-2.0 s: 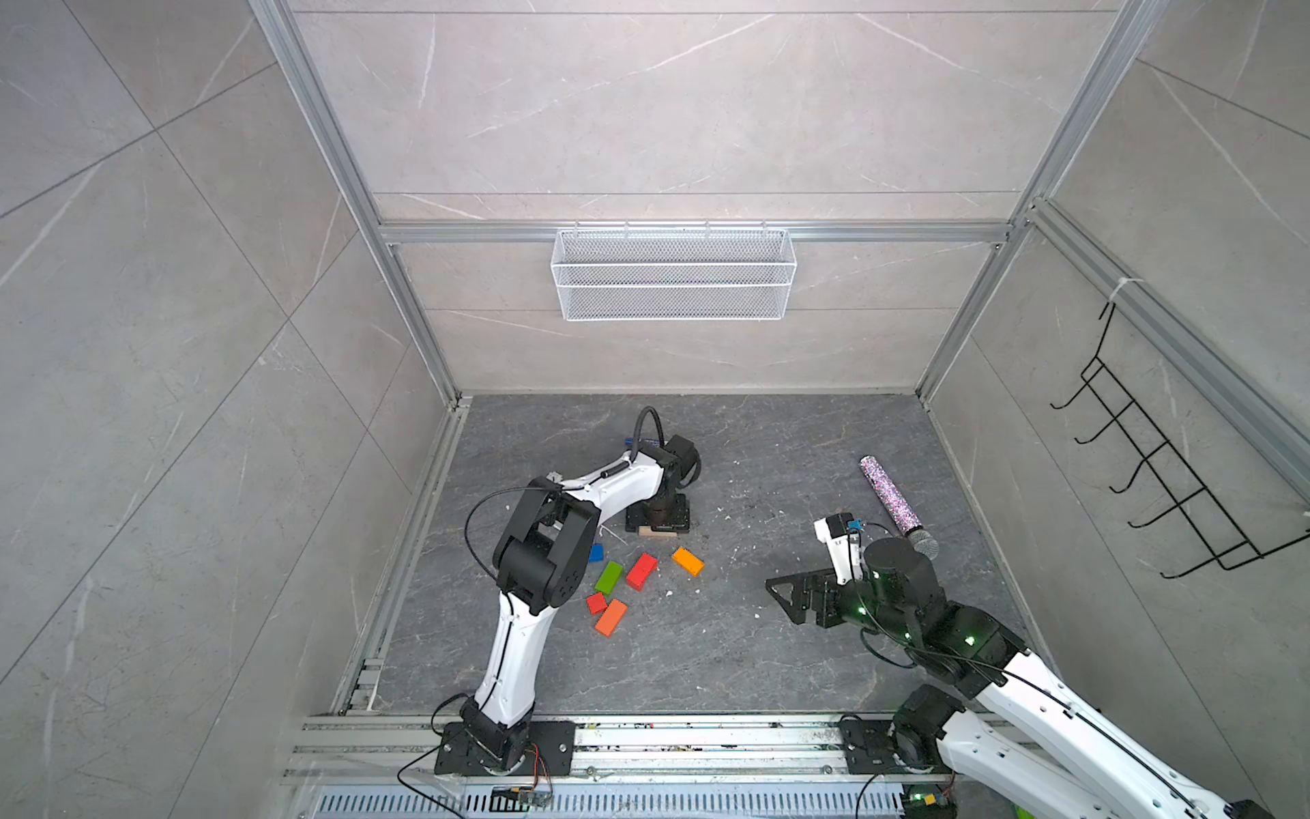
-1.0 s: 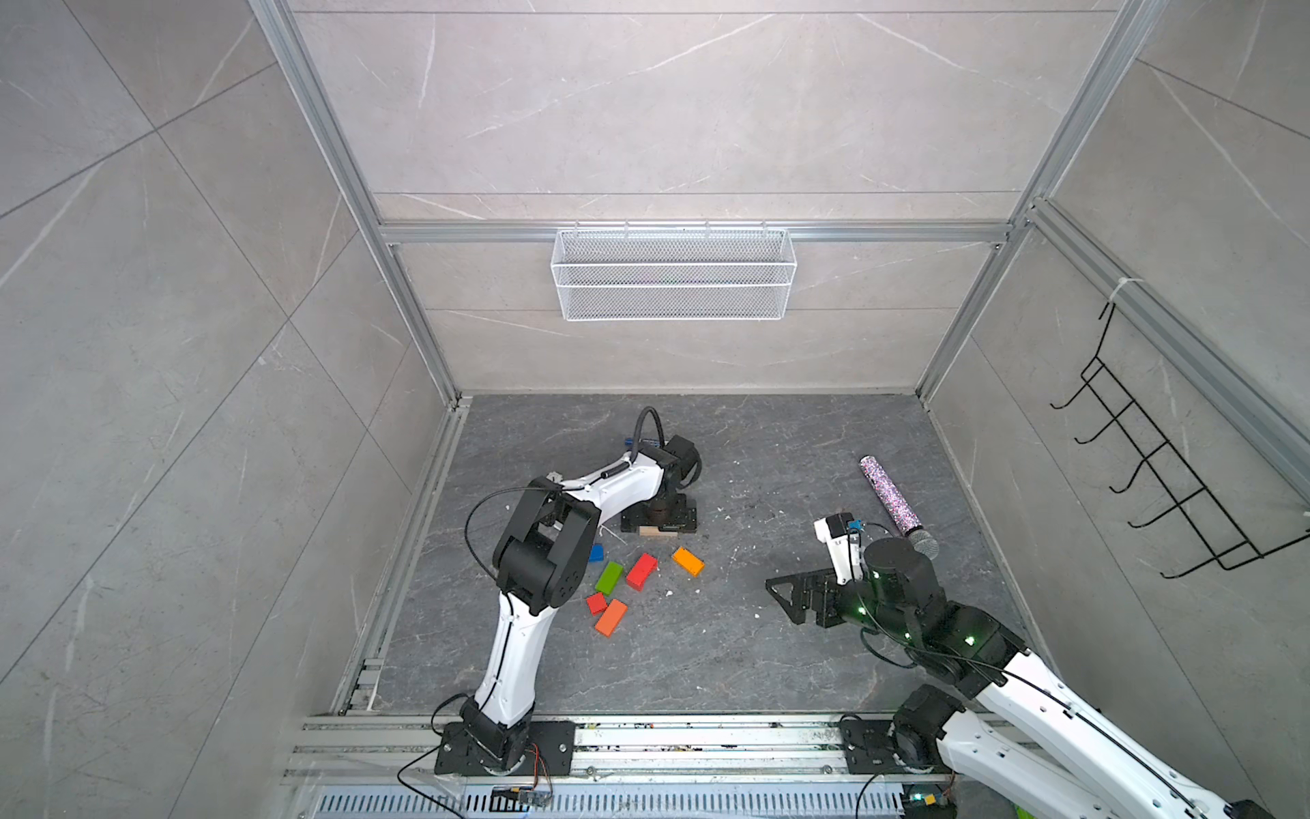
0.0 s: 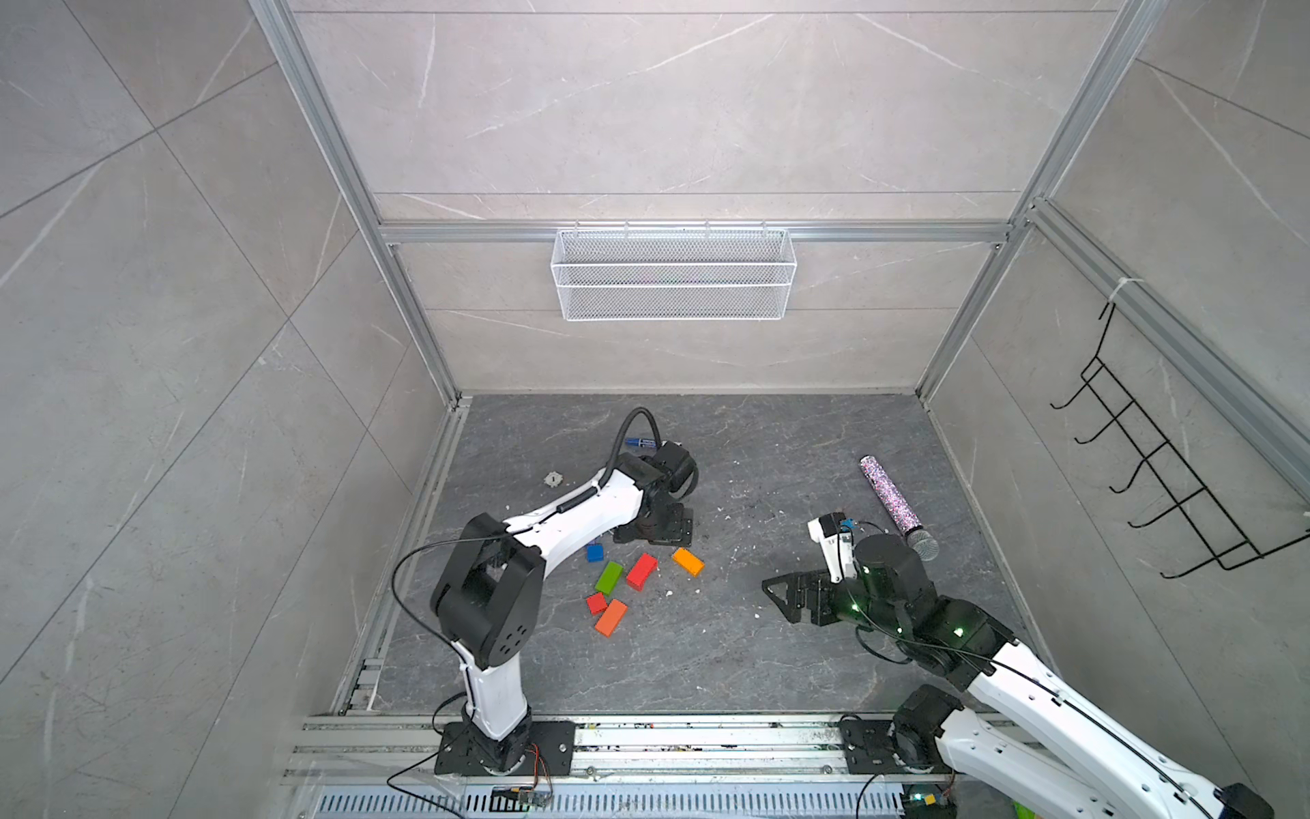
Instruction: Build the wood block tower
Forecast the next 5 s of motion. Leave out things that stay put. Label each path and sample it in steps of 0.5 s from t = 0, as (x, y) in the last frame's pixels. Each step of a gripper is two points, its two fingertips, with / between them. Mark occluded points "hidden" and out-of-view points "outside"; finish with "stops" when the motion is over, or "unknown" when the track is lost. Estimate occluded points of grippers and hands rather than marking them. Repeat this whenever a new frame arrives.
green block: (608, 579) (608, 579) (608, 579) (608, 580) (608, 581) (615, 570) (625, 550) (636, 530) (648, 516) stops
robot's left gripper: (635, 534)/(680, 536) (594, 566)/(634, 566) (593, 563)/(626, 560) (592, 575)/(623, 573) (600, 584)/(627, 583) (604, 585)/(622, 584) (608, 576)/(622, 575) (627, 534)/(641, 533) (647, 514)/(660, 513) stops

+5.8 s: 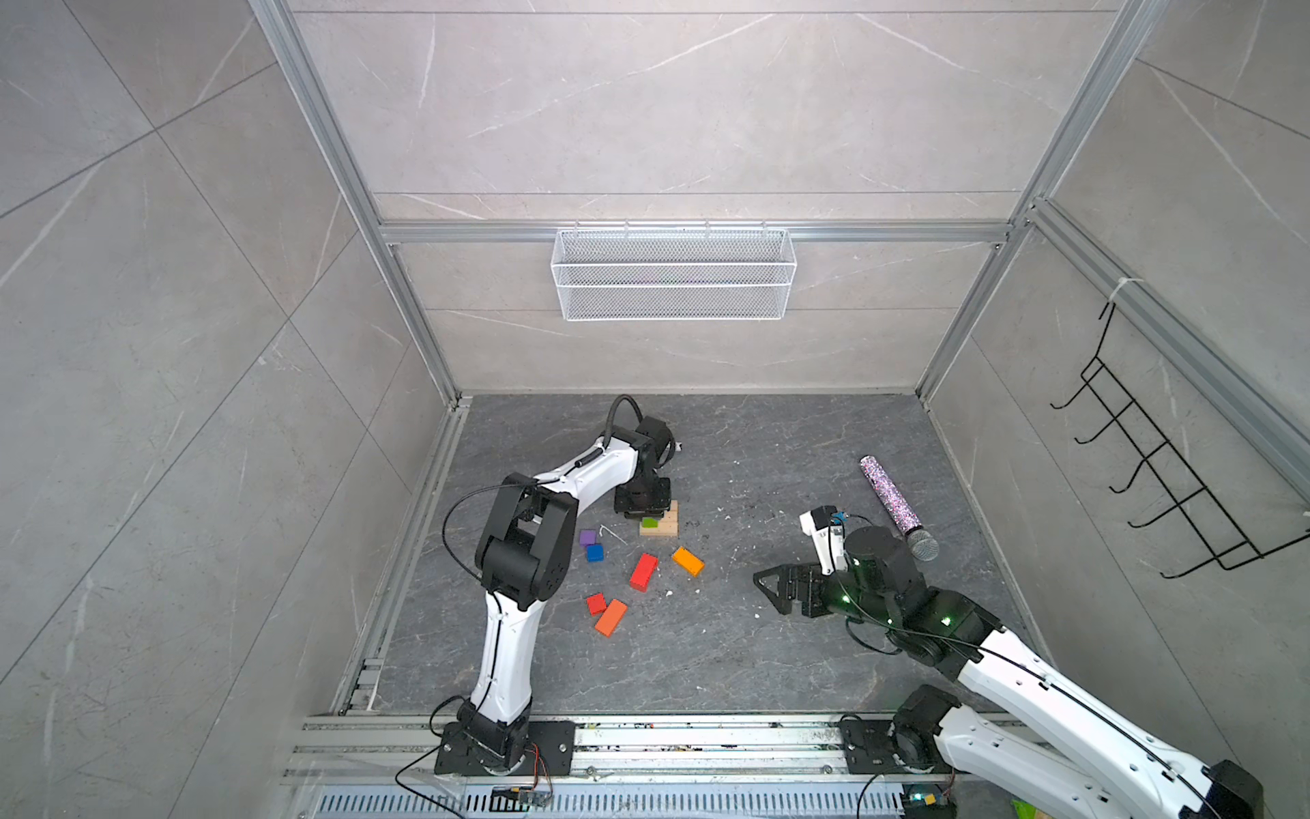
robot's left gripper: (646, 515)/(659, 515) (646, 516)/(659, 516) (644, 517)/(663, 516) (645, 507)/(666, 506) (635, 498)/(667, 496) (607, 526)/(645, 521) (586, 548)/(624, 540) (588, 554)/(625, 545) (590, 552)/(627, 543) stops
robot's right gripper: (754, 578)/(794, 573) (754, 578)/(794, 573) (754, 578)/(794, 573) (754, 579)/(793, 574) (740, 573)/(782, 566) (709, 572)/(743, 560) (684, 562)/(706, 549) (677, 566)/(690, 557) (682, 563)/(689, 559) (687, 560)/(688, 560) (687, 552)/(687, 552)

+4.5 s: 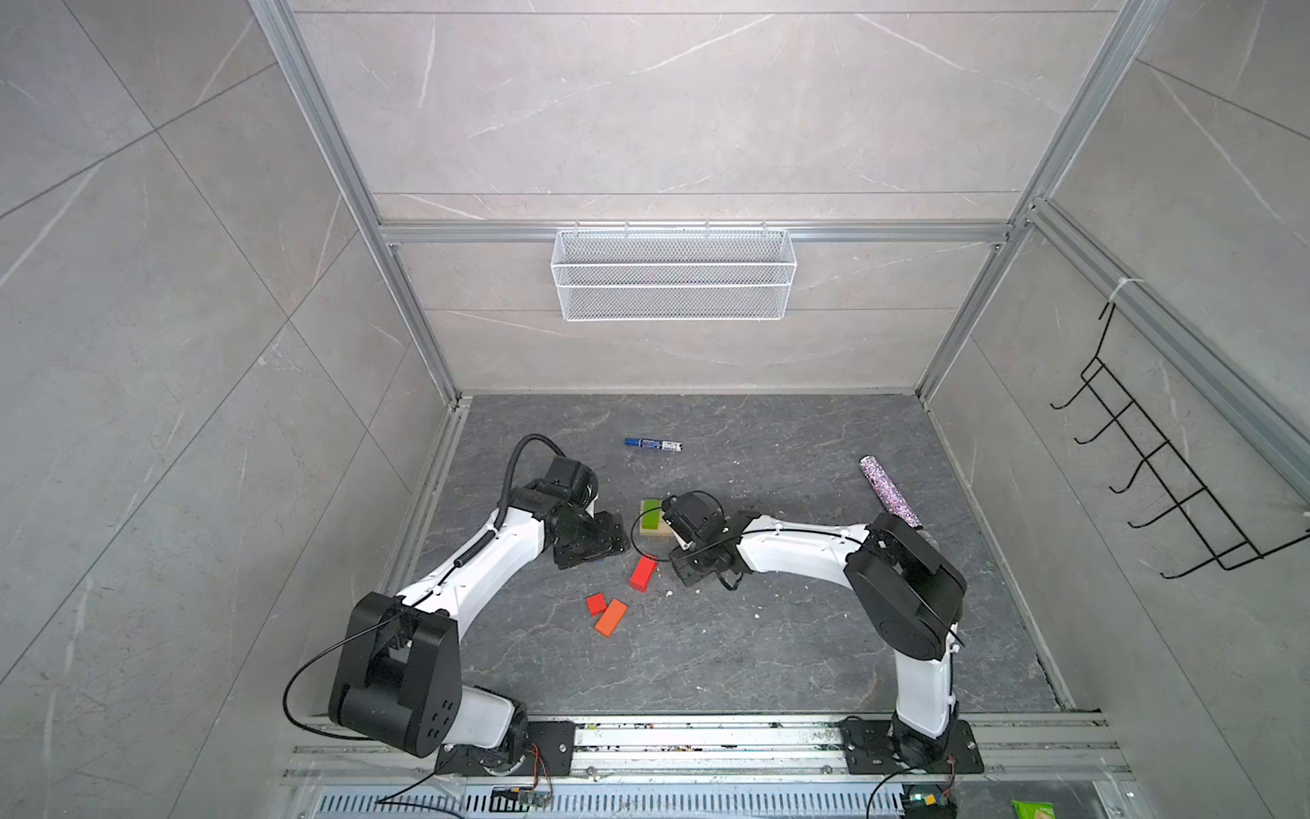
robot's right gripper: (687, 560)/(688, 560) (687, 552)/(687, 552) (681, 526)/(682, 526) (675, 507)/(675, 507) (666, 509)/(667, 509) (666, 508)/(666, 508) (665, 507)/(667, 508) (664, 507)/(667, 508) (666, 511)/(670, 511) (665, 510)/(670, 511) (669, 505)/(685, 506)

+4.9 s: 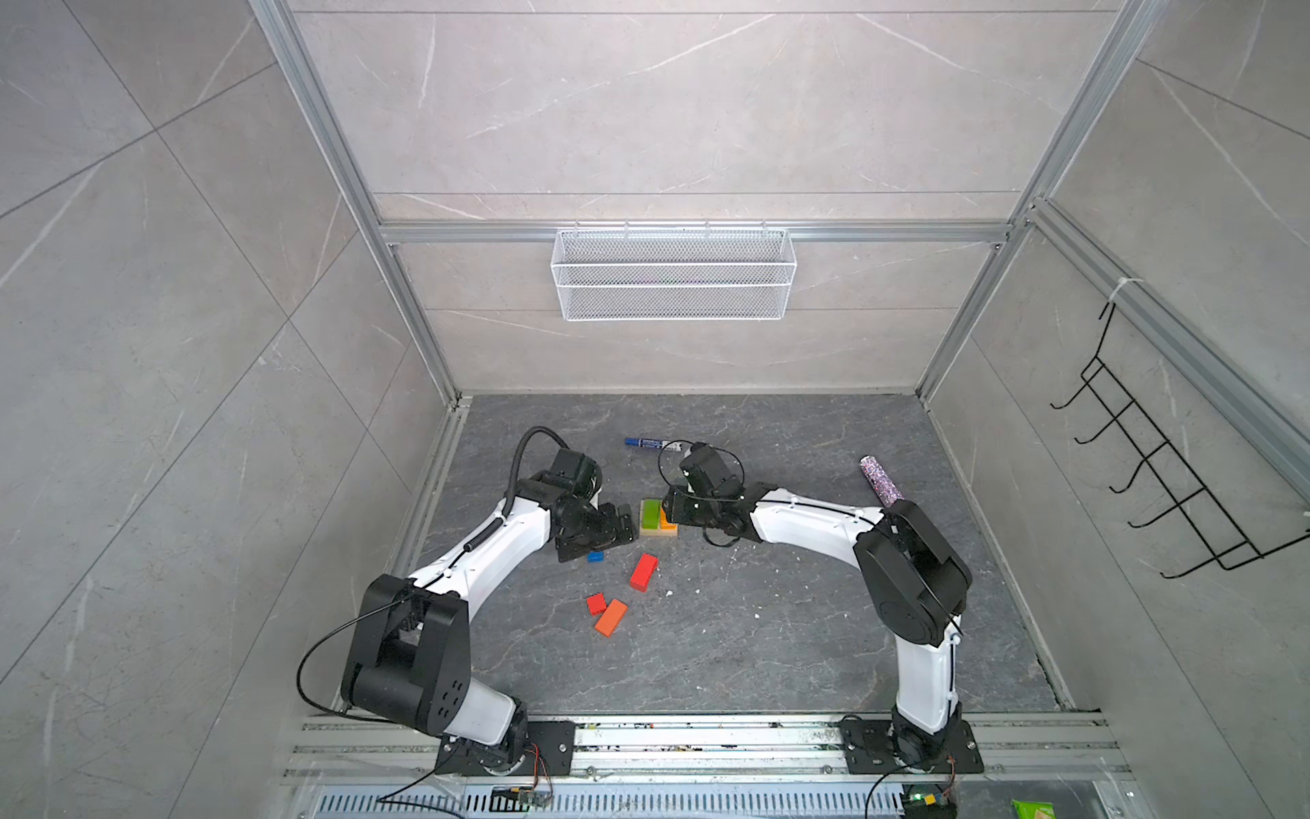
robot's left gripper: (591, 547)/(635, 535) (586, 527)/(632, 519) (590, 515)/(635, 512) (588, 516)/(632, 513) (589, 518)/(632, 515) stops
robot's right gripper: (667, 505)/(679, 506) (687, 506)/(722, 510) (687, 513)/(727, 517) (682, 517)/(721, 521) stops

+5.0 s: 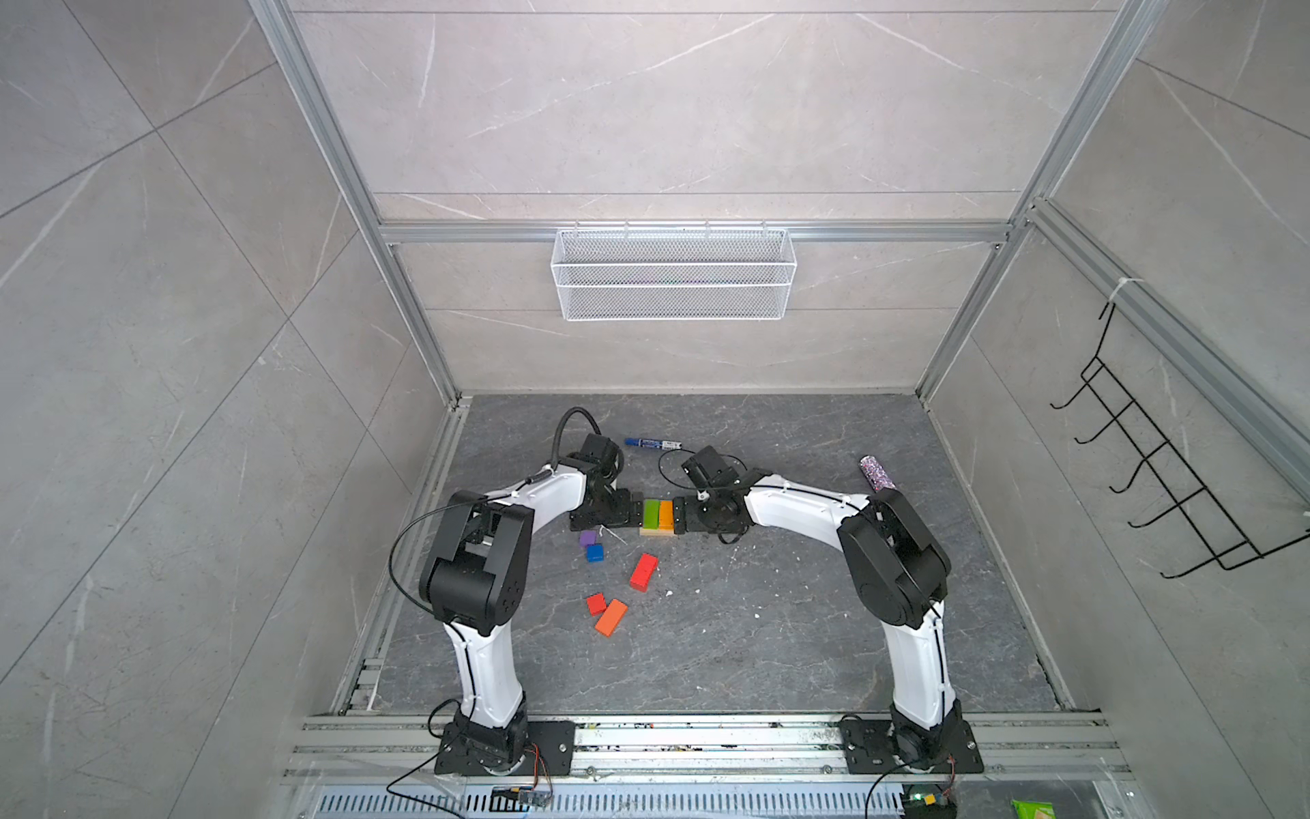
robot's left gripper: (597, 522)/(641, 519) (598, 521)/(642, 519) (598, 521)/(642, 519) (597, 521)/(641, 519) (594, 515)/(639, 513) (587, 528)/(633, 521) (608, 558)/(654, 546) (641, 590)/(687, 580) (647, 597)/(693, 585) stops
robot's right gripper: (676, 523)/(716, 522) (676, 522)/(715, 521) (676, 522)/(715, 521) (676, 522)/(716, 521) (685, 522)/(726, 521) (699, 532)/(741, 527) (711, 555)/(752, 550) (728, 541)/(771, 543) (736, 537)/(780, 542) stops

